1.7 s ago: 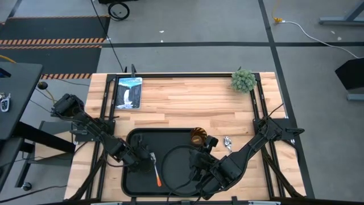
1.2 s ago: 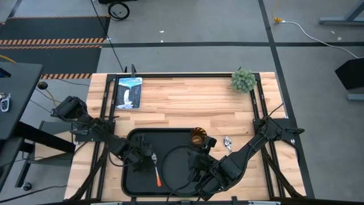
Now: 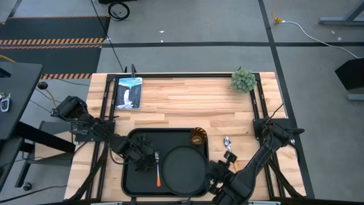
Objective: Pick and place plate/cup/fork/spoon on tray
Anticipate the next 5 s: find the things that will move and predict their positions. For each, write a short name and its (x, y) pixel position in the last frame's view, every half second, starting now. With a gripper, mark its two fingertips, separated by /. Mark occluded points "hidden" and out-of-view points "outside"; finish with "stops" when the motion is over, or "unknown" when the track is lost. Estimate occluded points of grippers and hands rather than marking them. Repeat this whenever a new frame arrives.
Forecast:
spoon with yellow-orange handle: (231, 153) (231, 153) (231, 153) (231, 153) (231, 153) (231, 153) (230, 153) (217, 152) (196, 159) (180, 169) (166, 171)
left gripper: (155, 155)/(154, 158) (153, 156)/(152, 158) (151, 157)/(150, 159) (151, 157)/(150, 159) (151, 157)/(150, 159) (151, 157)/(150, 159) (151, 157)/(150, 159) (152, 158)/(151, 161) (153, 161)/(152, 164) (150, 159)/(148, 168) (144, 156)/(142, 170)
right gripper: (206, 167)/(210, 161) (218, 164)/(225, 157) (226, 161)/(234, 155) (227, 160)/(235, 155) (228, 159)/(235, 156) (229, 158)/(235, 156) (230, 158)/(233, 157) (217, 156)/(219, 154) (195, 161)/(197, 159) (178, 170)/(179, 168) (164, 171)/(165, 169)

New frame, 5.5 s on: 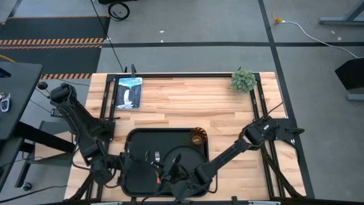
spoon with yellow-orange handle: (153, 165) (155, 163) (153, 163) (151, 162) (148, 161) (146, 161) (144, 159) (142, 166) (144, 168) (149, 166) (154, 163)
left gripper: (144, 163)/(142, 168) (148, 159)/(146, 166) (149, 156)/(149, 165) (149, 154)/(150, 164) (148, 156)/(149, 163) (147, 158)/(147, 161) (146, 159)/(146, 162) (142, 163)/(142, 166) (145, 171)/(144, 173) (147, 177)/(146, 179) (146, 173)/(144, 175)
right gripper: (151, 165)/(152, 162) (150, 161)/(152, 159) (149, 162)/(151, 160) (148, 163)/(150, 161) (148, 165)/(150, 162) (148, 166)/(150, 164) (149, 167)/(152, 165) (163, 177)/(165, 173) (166, 169)/(170, 164) (177, 148)/(179, 144) (181, 147)/(183, 144)

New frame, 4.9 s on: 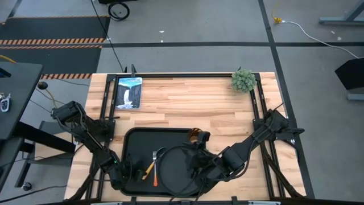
spoon with yellow-orange handle: (154, 163) (153, 164) (153, 163) (154, 161) (151, 161) (146, 163) (141, 166) stops
left gripper: (146, 173)/(144, 175) (145, 173)/(144, 176) (145, 173)/(144, 175) (146, 170)/(145, 172) (144, 171)/(143, 173) (139, 174)/(137, 177) (133, 177)/(132, 180) (133, 177)/(131, 179) (134, 178)/(132, 180) (135, 179)/(134, 180) (138, 178)/(136, 180)
right gripper: (181, 147)/(183, 143) (181, 149)/(183, 146) (176, 154)/(177, 151) (162, 149)/(160, 146) (159, 153)/(157, 151) (162, 155)/(160, 153) (166, 154)/(164, 151) stops

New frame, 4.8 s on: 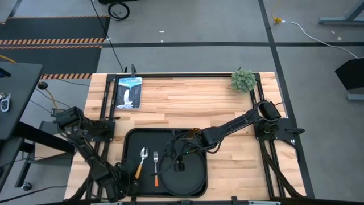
left gripper: (137, 178)/(135, 180) (139, 179)/(137, 180) (143, 178)/(141, 179) (146, 168)/(141, 169) (154, 160)/(150, 162) (158, 159)/(155, 162) (158, 159)/(152, 161) (158, 159)/(147, 160) (158, 159)/(144, 159) (159, 158)/(143, 158) (156, 159)/(142, 158)
right gripper: (166, 155)/(164, 153) (166, 155)/(164, 153) (166, 155)/(164, 153) (165, 157)/(163, 154) (164, 160)/(162, 158) (165, 163)/(163, 160) stops

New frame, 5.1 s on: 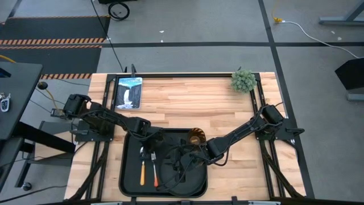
left gripper: (155, 159)/(142, 158) (152, 161)/(142, 159) (150, 161)/(142, 160) (150, 161)/(142, 160) (150, 160)/(142, 160) (150, 159)/(142, 158) (149, 155)/(140, 154) (146, 147)/(139, 148) (143, 144)/(142, 146) (144, 149)/(144, 150) (144, 138)/(143, 140)
right gripper: (165, 164)/(164, 161) (165, 164)/(164, 161) (165, 167)/(164, 161) (165, 167)/(164, 161) (165, 167)/(164, 161) (165, 167)/(164, 161) (170, 163)/(169, 156) (178, 159)/(179, 152) (183, 160)/(183, 154) (192, 150)/(192, 147) (203, 134)/(203, 132)

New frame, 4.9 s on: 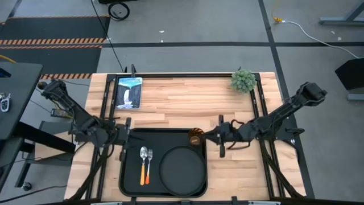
left gripper: (144, 139)/(144, 141) (142, 134)/(142, 136) (139, 129)/(139, 131) (138, 125)/(138, 126) (138, 130)/(138, 132) stops
right gripper: (201, 136)/(201, 134) (212, 126)/(212, 125) (223, 117)/(223, 116) (224, 113)/(224, 111) (221, 122)/(221, 121) (212, 145)/(212, 144) (204, 161)/(205, 159) (201, 169)/(201, 166) (200, 172)/(200, 169) (196, 171)/(197, 168) (195, 170)/(195, 168)

